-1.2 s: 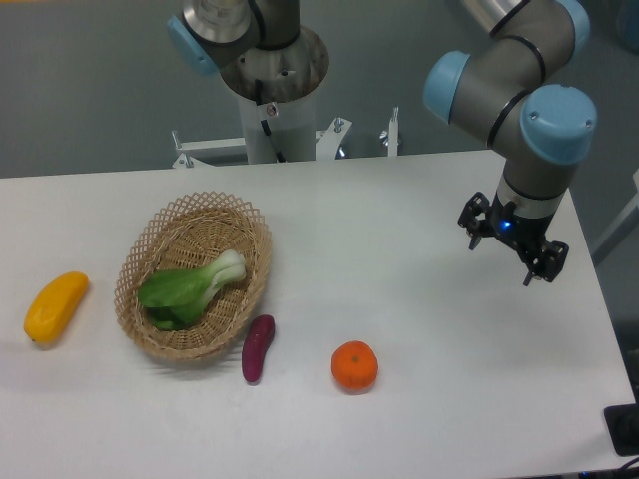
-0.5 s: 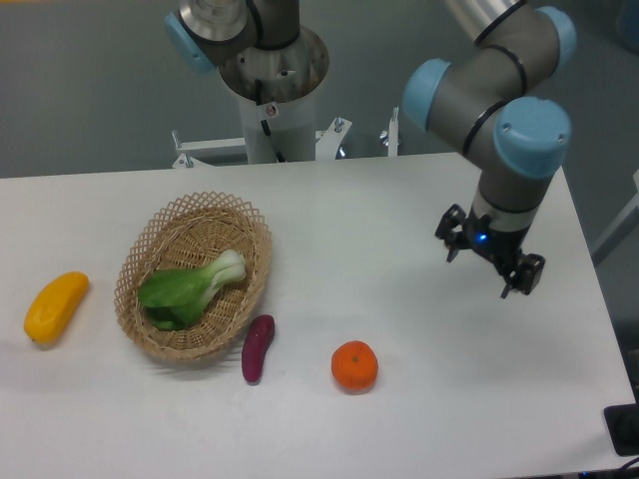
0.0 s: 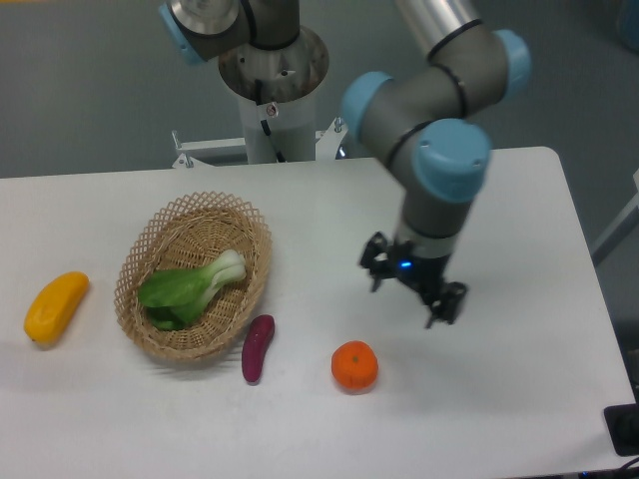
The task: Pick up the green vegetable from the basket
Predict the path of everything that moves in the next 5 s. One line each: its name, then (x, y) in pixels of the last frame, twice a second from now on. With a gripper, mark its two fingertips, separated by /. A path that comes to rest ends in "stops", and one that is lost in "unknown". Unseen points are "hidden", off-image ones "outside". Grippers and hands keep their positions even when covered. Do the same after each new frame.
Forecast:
green bok choy: (189, 288) (189, 288) (189, 288) (189, 288) (190, 290) (192, 291) (192, 286) (208, 286) (268, 292) (371, 291) (455, 281)
gripper: (431, 323)/(380, 290) (320, 324)/(274, 288) (241, 303)/(202, 266) (225, 298)/(187, 264) (223, 303)/(186, 270) (209, 298)/(194, 284) (200, 288)/(193, 282) (210, 286)/(202, 280) (270, 293)/(260, 288) (380, 290)/(369, 286) (468, 279)/(458, 275)

